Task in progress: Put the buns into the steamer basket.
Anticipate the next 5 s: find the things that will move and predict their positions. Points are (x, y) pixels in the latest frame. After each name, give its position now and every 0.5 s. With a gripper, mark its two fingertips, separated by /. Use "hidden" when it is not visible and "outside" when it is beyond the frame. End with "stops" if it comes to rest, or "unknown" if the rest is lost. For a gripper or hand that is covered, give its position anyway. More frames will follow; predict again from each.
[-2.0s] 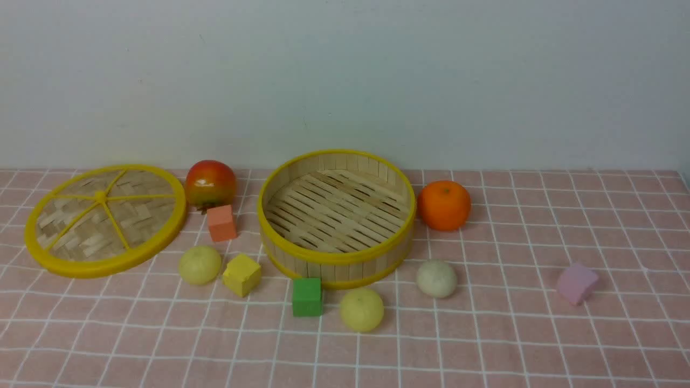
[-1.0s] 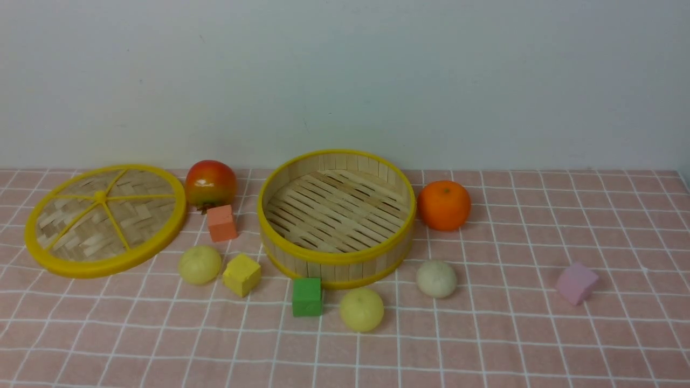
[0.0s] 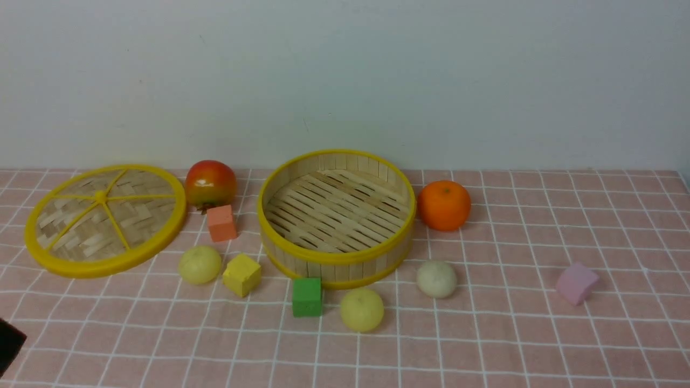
yellow bun: (201, 265) (201, 265) (201, 265) (201, 265) (201, 265) (199, 266) (196, 268) (266, 200) (296, 209) stops
robot's left gripper: (1, 337)/(2, 334) (140, 294)/(140, 293) (201, 254)/(201, 254) (187, 247)/(187, 247) (185, 245)/(201, 246) (189, 245)/(211, 247) (191, 255)/(202, 256) (266, 185)/(266, 185) (302, 194)/(303, 194) (273, 179)/(310, 189) (213, 136)/(213, 136)

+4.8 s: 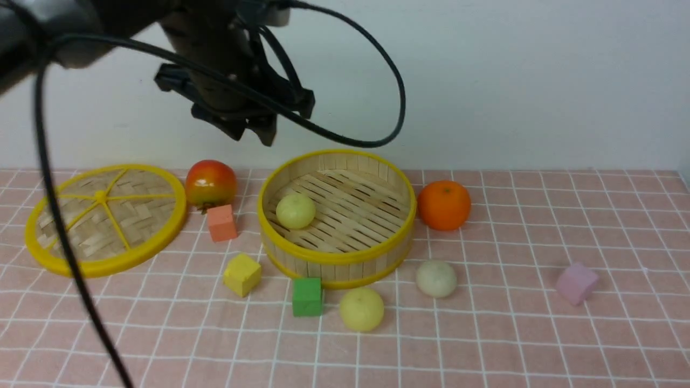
white bun: (437, 279) (437, 279) (437, 279) (437, 279) (437, 279) (437, 279) (437, 279) (437, 279) (409, 262) (382, 245) (355, 228)
robot's left gripper: (242, 128)/(270, 132) (160, 212)/(160, 212) (82, 299)/(82, 299) (93, 343)/(93, 343) (94, 348)/(94, 348) stops
robot's right gripper: outside outside outside outside (630, 331)/(632, 331) (461, 282)/(465, 281) (428, 261)/(451, 255) (424, 266)/(446, 259) (437, 275)/(445, 273) (384, 180)/(386, 180) (351, 219)/(364, 217)

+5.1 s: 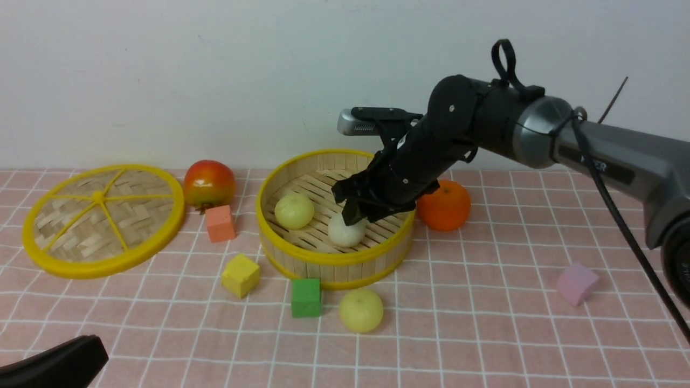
yellow bun: (362, 309) (362, 309) (362, 309) (362, 309) (363, 311) (345, 194) stops
robot's right gripper: (348, 219)/(367, 216) (371, 221)/(391, 216) (352, 293)/(377, 285) (343, 304)/(369, 295) (352, 309)/(365, 304) (347, 188)/(348, 188) (347, 181)/(352, 180) (343, 181)/(375, 172) (488, 145)/(488, 145) (550, 120)/(550, 120) outside

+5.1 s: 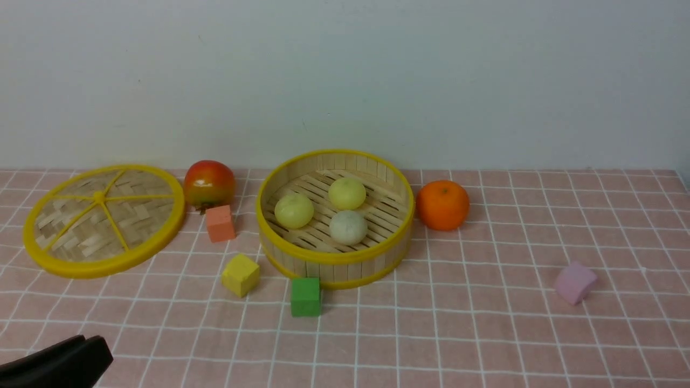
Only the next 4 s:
robot's left gripper: (85, 348)/(103, 350) (86, 350)/(104, 352) (85, 350)/(105, 352) (41, 332)/(61, 333) outside stops

